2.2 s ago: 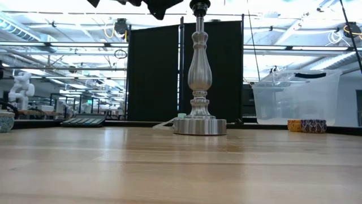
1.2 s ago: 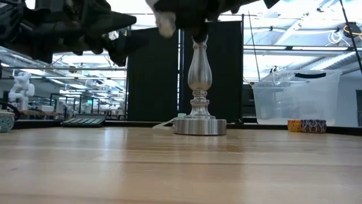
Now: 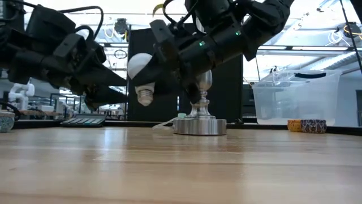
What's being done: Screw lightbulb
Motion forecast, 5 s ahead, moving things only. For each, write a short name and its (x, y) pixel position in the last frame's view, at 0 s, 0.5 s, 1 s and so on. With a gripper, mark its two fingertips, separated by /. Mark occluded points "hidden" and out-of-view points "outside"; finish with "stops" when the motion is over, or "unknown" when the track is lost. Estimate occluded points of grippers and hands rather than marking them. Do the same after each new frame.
white light bulb: (143, 77) (155, 91) (156, 102) (157, 112) (154, 121) (135, 121) (120, 121) (105, 121) (76, 120) (58, 120) (72, 121)
robot's left gripper: (130, 98)/(125, 83) (129, 109)/(129, 93) (126, 114)/(125, 97) (125, 114)/(122, 97) (125, 114)/(122, 97) (128, 106)/(124, 89) outside outside outside outside outside
robot's right gripper: (134, 82)/(145, 91) (144, 94)/(156, 105) (145, 102)/(158, 117) (151, 111)/(170, 128) (150, 109)/(169, 128) (142, 82)/(160, 105) outside/(147, 14) outside outside outside outside

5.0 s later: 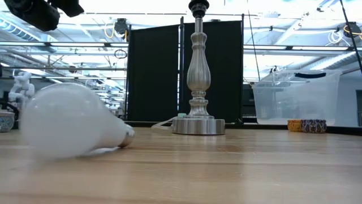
white light bulb: (72, 121) (167, 122) (213, 123) (223, 124) (217, 123) (211, 123) (212, 123) (220, 123) (219, 124) (209, 124) (180, 123)
robot's left gripper: outside outside outside outside outside outside outside outside (134, 12)/(133, 10) (127, 14)/(127, 14) (124, 22)/(124, 22)

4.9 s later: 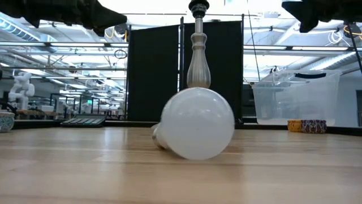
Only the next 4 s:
white light bulb: (195, 124) (121, 122) (72, 121) (58, 121) (60, 121) (89, 122) (148, 123) (192, 124) (197, 124)
robot's left gripper: (126, 17)/(126, 17) (117, 35)/(117, 35) (112, 54)/(112, 54) (111, 55)/(111, 55) (110, 56)/(110, 56) (107, 80)/(107, 80) stops
robot's right gripper: outside (307, 1)/(297, 13) (308, 11)/(298, 21) (306, 24)/(295, 32) (303, 35)/(293, 42) stops

